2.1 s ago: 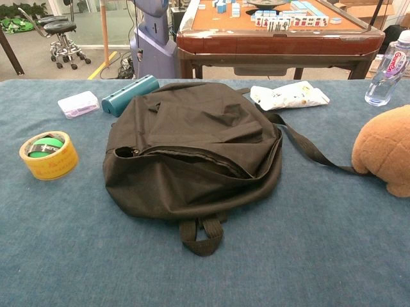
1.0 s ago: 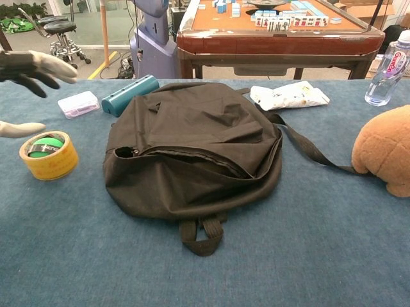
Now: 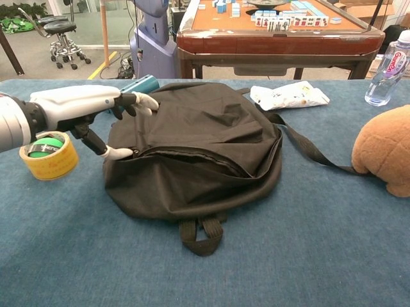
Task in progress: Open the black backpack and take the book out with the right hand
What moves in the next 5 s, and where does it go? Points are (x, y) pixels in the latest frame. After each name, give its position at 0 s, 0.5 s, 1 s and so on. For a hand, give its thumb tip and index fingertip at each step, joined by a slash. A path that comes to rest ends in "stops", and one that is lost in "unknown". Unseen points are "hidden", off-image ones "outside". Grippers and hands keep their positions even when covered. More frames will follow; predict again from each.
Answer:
black backpack: (193, 153) (192, 153) (193, 153) (193, 153) (193, 150) (192, 140) (188, 130) (185, 128) (183, 129) stops
left robot hand: (132, 152)/(158, 107) (138, 162)/(164, 117) (162, 162)/(184, 128) (206, 149)/(217, 130) (196, 116)/(206, 109) (178, 66)/(183, 54) (161, 48)/(163, 35) (150, 44)/(152, 31) (142, 47)/(144, 33) (137, 47)/(139, 33) (135, 46)/(136, 33)
right robot hand: outside outside outside outside outside outside (309, 149)/(291, 127) (244, 168)/(230, 148) (228, 189)/(211, 166) (221, 183)/(205, 157) (219, 181)/(200, 157)

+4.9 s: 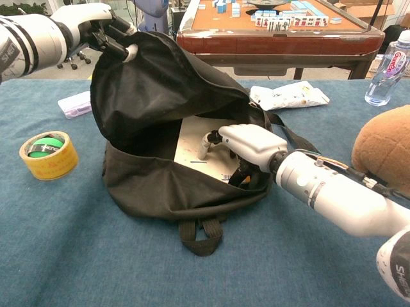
black backpack: (181, 129) (179, 127) (176, 124) (175, 122) (176, 124) (181, 132) (185, 140) (186, 147) stops
white book with yellow spine: (212, 151) (209, 146) (206, 136) (205, 126) (204, 117) (219, 86) (258, 50) (309, 43) (304, 65) (279, 116) (274, 139)
left robot hand: (136, 46)/(137, 33) (130, 45)/(132, 32) (127, 42)/(128, 30) (123, 38)/(123, 24) (122, 39)/(124, 28) (123, 53)/(133, 44) (109, 74)/(125, 57) (76, 88)/(96, 53) (57, 90)/(79, 47) (29, 83)/(49, 39) outside
right robot hand: (219, 183)/(201, 158) (215, 174)/(197, 154) (205, 159)/(196, 149) (205, 137)/(201, 134) (208, 116)/(204, 111) (210, 95)/(205, 88) outside outside (295, 41)/(291, 35) (284, 63)/(262, 31) outside

